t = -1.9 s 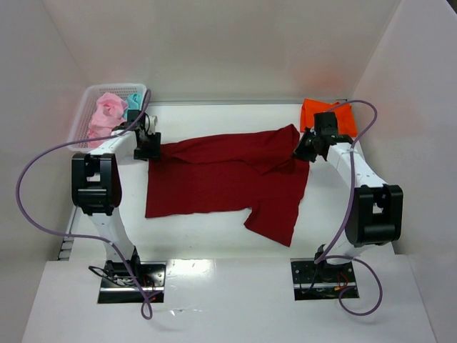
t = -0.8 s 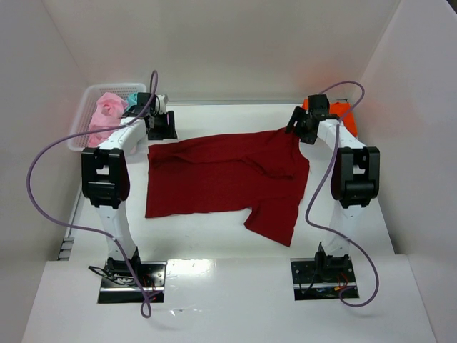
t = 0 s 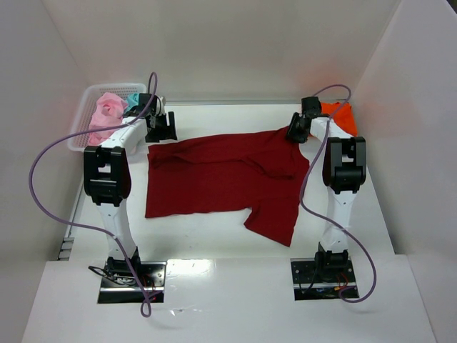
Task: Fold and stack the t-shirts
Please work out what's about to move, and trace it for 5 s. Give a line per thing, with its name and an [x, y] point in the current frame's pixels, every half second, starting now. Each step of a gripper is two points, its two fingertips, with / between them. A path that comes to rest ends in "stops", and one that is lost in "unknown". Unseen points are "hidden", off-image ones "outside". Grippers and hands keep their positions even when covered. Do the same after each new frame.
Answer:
dark red t-shirt: [232, 179] [238, 177] stops
left gripper: [158, 141]/[176, 139] [158, 142]/[175, 139] [161, 142]/[173, 140] [176, 155]/[183, 153] [174, 151]/[186, 149] [161, 145]/[174, 141] [157, 146]/[168, 141] [159, 148]/[169, 145] [162, 150]/[170, 147] [163, 150]/[173, 148] [160, 151]/[174, 147]
right gripper: [286, 136]/[296, 142] [299, 135]/[301, 138] [302, 137]/[305, 140] stops

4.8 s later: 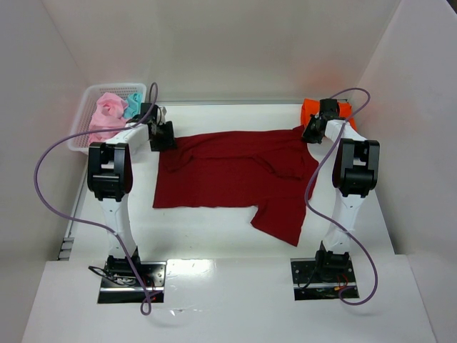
left gripper: [161, 151]/[176, 147] [159, 151]/[172, 147] [160, 149]/[169, 146] [161, 147]/[166, 145] [160, 148]/[167, 146] [160, 150]/[169, 148] [160, 151]/[169, 148] [162, 150]/[167, 149] [161, 143]/[164, 142] [159, 130]/[162, 128] [159, 131]/[163, 129]

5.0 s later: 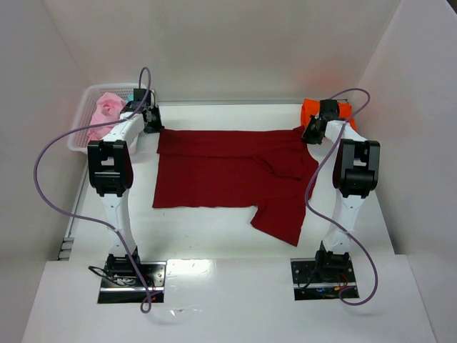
left gripper: [160, 131]/[164, 129] [152, 133]/[161, 129] [164, 134]/[179, 131] [171, 139]/[186, 136] [170, 141]/[185, 138] [170, 142]/[184, 139] [169, 140]/[185, 137] [175, 141]/[193, 139] [180, 144]/[198, 142] [180, 143]/[196, 141] [176, 138]/[191, 136]
right gripper: [301, 139]/[304, 141] [299, 139]/[308, 144] [300, 118]/[313, 125] [299, 125]/[309, 130] [302, 126]/[307, 129] [304, 126]/[309, 128] [298, 122]/[310, 127] [273, 120]/[288, 124] [271, 137]/[286, 141] [270, 140]/[284, 143] [261, 133]/[277, 136]

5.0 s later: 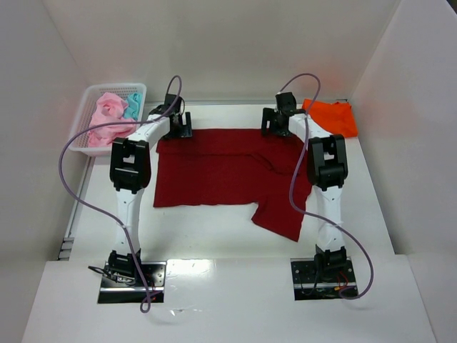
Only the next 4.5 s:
left gripper: [176, 138]/[191, 136] [175, 133]/[191, 131] [172, 125]/[189, 124] [213, 139]/[230, 136] [243, 167]/[260, 166] [252, 162]/[268, 154] [255, 164]/[269, 155] [257, 165]/[270, 156] [257, 163]/[269, 153] [253, 161]/[265, 151]
right gripper: [261, 134]/[277, 136] [259, 128]/[275, 130] [257, 120]/[274, 123] [273, 131]/[289, 137] [287, 154]/[301, 161] [292, 156]/[305, 163] [289, 159]/[303, 167] [289, 162]/[301, 168] stops

